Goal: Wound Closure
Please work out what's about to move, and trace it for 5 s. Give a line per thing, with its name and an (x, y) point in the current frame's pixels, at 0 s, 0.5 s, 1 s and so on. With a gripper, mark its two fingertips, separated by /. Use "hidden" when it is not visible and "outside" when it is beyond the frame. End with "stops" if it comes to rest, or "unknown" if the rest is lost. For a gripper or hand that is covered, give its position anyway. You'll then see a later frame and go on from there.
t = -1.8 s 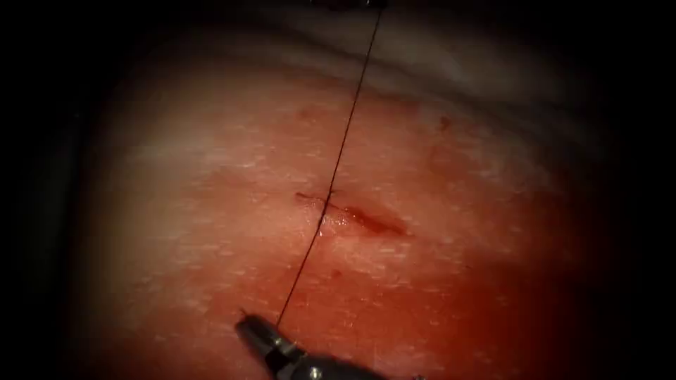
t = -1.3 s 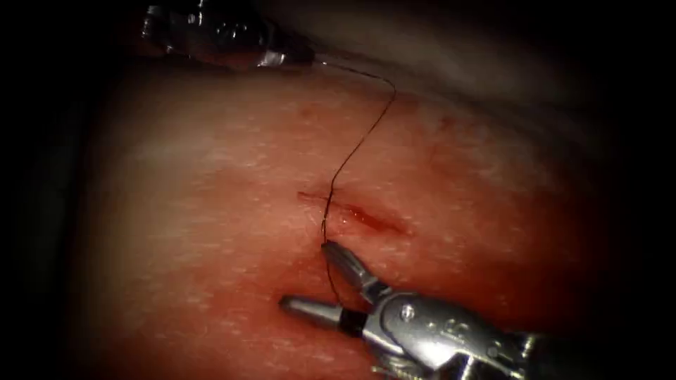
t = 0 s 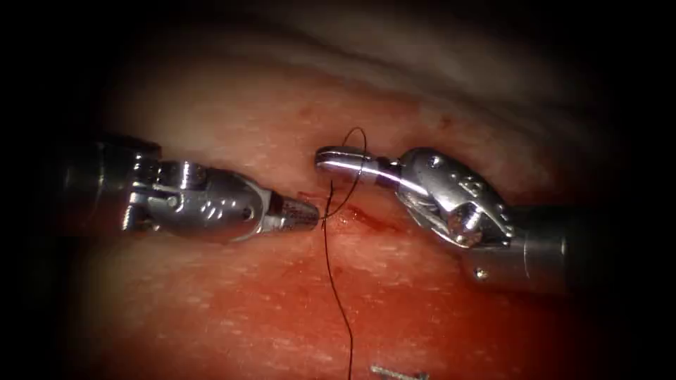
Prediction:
black suture thread: (330, 216) (331, 224) (333, 231) (335, 232) (332, 219) (313, 239) (306, 251) (296, 253) (296, 255) (294, 250) (292, 245)
short black suture tail: (339, 303) (340, 303) (340, 304) (333, 306) (314, 283) (315, 208) (312, 168) (330, 158) (351, 121) (360, 129) (369, 137)
left gripper: (319, 213)/(318, 222) (321, 206)/(320, 214) (324, 198)/(323, 206) (318, 197)/(317, 206) (300, 207)/(299, 215) (244, 296)/(243, 305) (215, 353)/(213, 361) outside outside outside outside
right gripper: (317, 153)/(316, 164) (314, 214)/(337, 238) (310, 275)/(358, 312) (300, 291)/(339, 323) (315, 274)/(328, 286) (332, 204)/(338, 213) (328, 173)/(333, 184) (328, 159)/(328, 167) (342, 129)/(341, 137) (364, 121)/(357, 136) (386, 113)/(372, 134)

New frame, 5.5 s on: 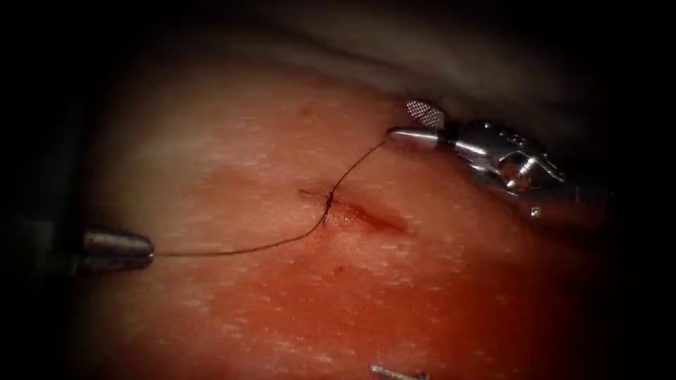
black suture thread: (289, 240) (338, 181) (344, 161) (332, 156) (322, 165) (326, 174) (327, 172) (324, 171) (323, 157) (325, 134) (329, 122)
short black suture tail: (378, 145) (377, 141) (374, 144) (373, 145) (374, 145) (376, 146) (376, 146) (372, 144) (366, 142) (360, 156) (346, 189)
left gripper: (154, 248)/(153, 258) (269, 120)/(268, 130) (342, 97)/(341, 106) (374, 101)/(372, 108) (373, 138)/(371, 146) (365, 157)/(363, 164) (363, 156)/(361, 164) (361, 155)/(358, 163) (341, 132)/(339, 140) (326, 89)/(323, 97) (327, 53)/(324, 60)
right gripper: (408, 104)/(388, 133) (511, 122)/(487, 154) (444, 135)/(430, 153) (374, 132)/(368, 140) (370, 110)/(362, 118) (357, 122)/(350, 129) (372, 125)/(366, 131) (366, 124)/(361, 130) (349, 136)/(343, 142) (341, 165)/(336, 173) (330, 199)/(326, 209)

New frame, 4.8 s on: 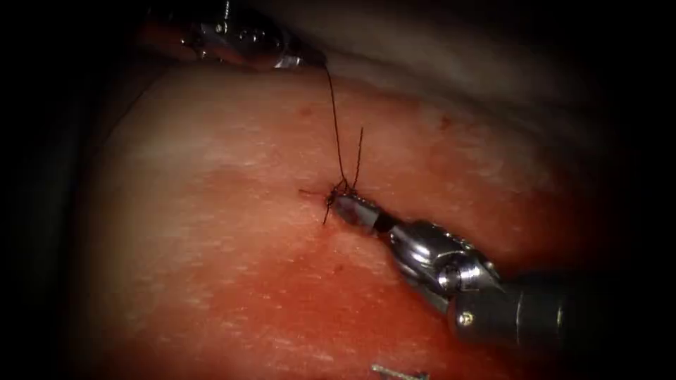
black suture thread: (327, 121) (330, 124) (333, 127) (328, 134) (327, 142) (337, 144) (351, 143) (340, 148) (333, 153) (333, 153) (387, 119)
short black suture tail: (356, 177) (332, 206) (308, 235) (306, 251) (308, 274) (312, 281) (321, 284) stops
left gripper: (327, 59)/(324, 66) (325, 43)/(323, 50) (323, 26)/(321, 34) (330, 28)/(326, 34) (334, 30)/(331, 37) (334, 21)/(331, 28) (338, 7)/(336, 14) outside outside outside outside
right gripper: (336, 192)/(331, 202) (322, 209)/(320, 219) (308, 226)/(308, 236) (301, 245)/(301, 255) (300, 270)/(299, 280) (314, 267)/(310, 303) (349, 225)/(335, 288) (356, 172)/(334, 216) (337, 145)/(315, 183) (305, 136)/(281, 173) (287, 145)/(271, 171)

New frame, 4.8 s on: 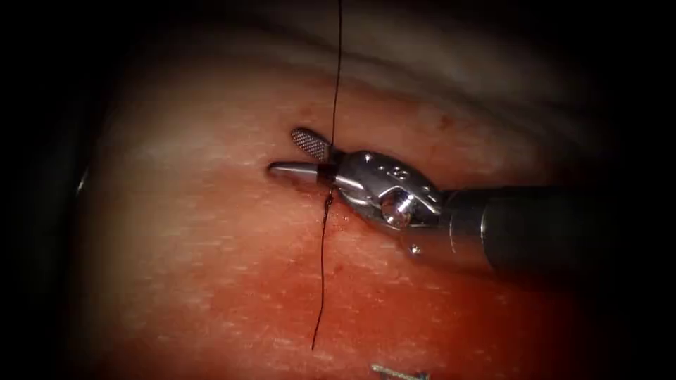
curved suture needle: (78, 191) (80, 189) (84, 193) (156, 182) (159, 174) stops
black suture thread: (333, 153) (468, 69) (370, 37) (386, 30) (395, 31) (400, 36) (396, 48) (393, 58) stops
short black suture tail: (321, 284) (321, 284) (321, 284) (321, 284) (321, 284) (321, 284) (321, 284) (321, 284) (321, 284) (319, 277) (298, 251)
left gripper: outside outside (458, 39)/(455, 47) (565, 38)/(562, 45) (511, 45)/(508, 51) (449, 79)/(442, 94) (374, 156)/(359, 194) (320, 237)/(296, 291) (342, 305)/(318, 341) (337, 299)/(326, 316) (311, 263)/(308, 273)
right gripper: (293, 132)/(268, 169) (278, 166)/(276, 174) (417, 169)/(399, 213) (402, 205)/(383, 253) (386, 208)/(367, 256) (384, 210)/(365, 259) (404, 211)/(387, 264) (421, 211)/(405, 267) (423, 210)/(407, 265) (396, 212)/(383, 270) (332, 203)/(321, 264)

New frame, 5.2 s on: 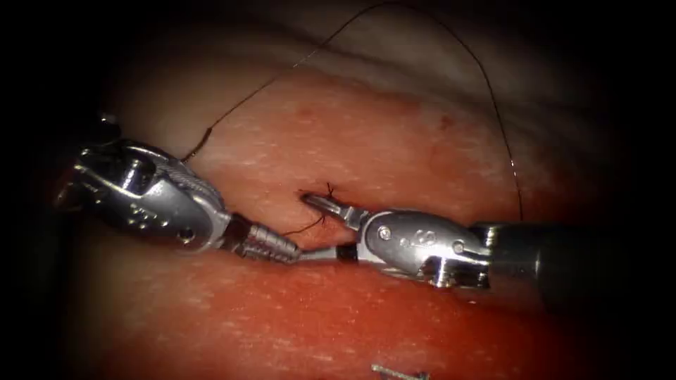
curved suture needle: (161, 171) (161, 171) (161, 171) (161, 171) (167, 177) (182, 193) (190, 209) (190, 209) (190, 209) (190, 209) (190, 185)
black suture thread: (393, 58) (393, 58) (393, 58) (393, 58) (395, 60) (401, 66) (401, 71) (401, 71) (401, 71) (401, 71) (400, 50)
short black suture tail: (284, 237) (285, 236) (285, 235) (280, 237) (241, 238) (164, 230) stops
left gripper: (300, 250)/(297, 260) (304, 248)/(300, 259) (304, 247)/(300, 258) (300, 251)/(296, 262) (254, 262)/(251, 273) (158, 278)/(156, 289) outside outside (133, 159)/(128, 196) (151, 196)/(146, 234) (149, 201)/(144, 219)
right gripper: (301, 196)/(290, 258) (277, 181)/(270, 237) (269, 180)/(263, 237) (270, 187)/(266, 225) (293, 194)/(287, 219) (346, 187)/(332, 254) (358, 191)/(343, 259) (359, 193)/(344, 261) (359, 195)/(345, 263) (356, 194)/(342, 262) (354, 193)/(339, 261)

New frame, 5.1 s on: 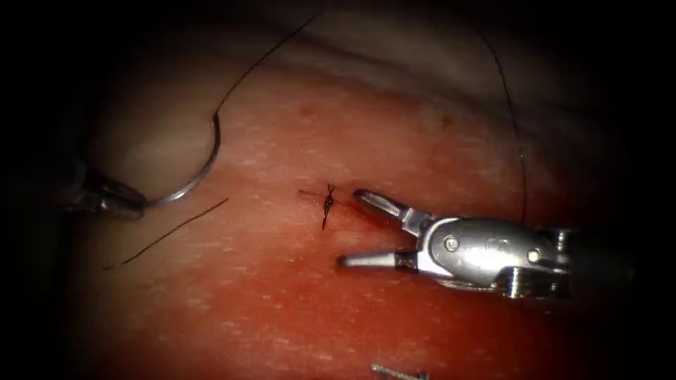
curved suture needle: (190, 179) (275, 149) (345, 171) (355, 177) (369, 189) (369, 192) (357, 182) (349, 170) (344, 167) (337, 171) (333, 173)
black suture thread: (399, 44) (419, 29) (429, 36) (458, 44) (470, 69) (498, 126) (514, 186) (506, 214) (509, 225) (504, 235) (503, 241)
left gripper: (147, 201)/(143, 213) (226, 169)/(224, 181) (287, 189)/(284, 202) (294, 194)/(290, 207) (287, 174)/(283, 220) (302, 145)/(299, 203) (329, 128)/(329, 174) (339, 129)/(338, 174) (337, 145)/(336, 182) (328, 166)/(327, 186) (324, 172)/(321, 184)
right gripper: (354, 193)/(338, 261) (388, 170)/(365, 221) (408, 149)/(387, 178) (374, 144)/(362, 160) (376, 156)/(371, 167) (376, 163)/(375, 180) (367, 161)/(369, 183) (369, 151)/(368, 174) (365, 149)/(364, 172) (357, 155)/(356, 178) (354, 159)/(352, 182)

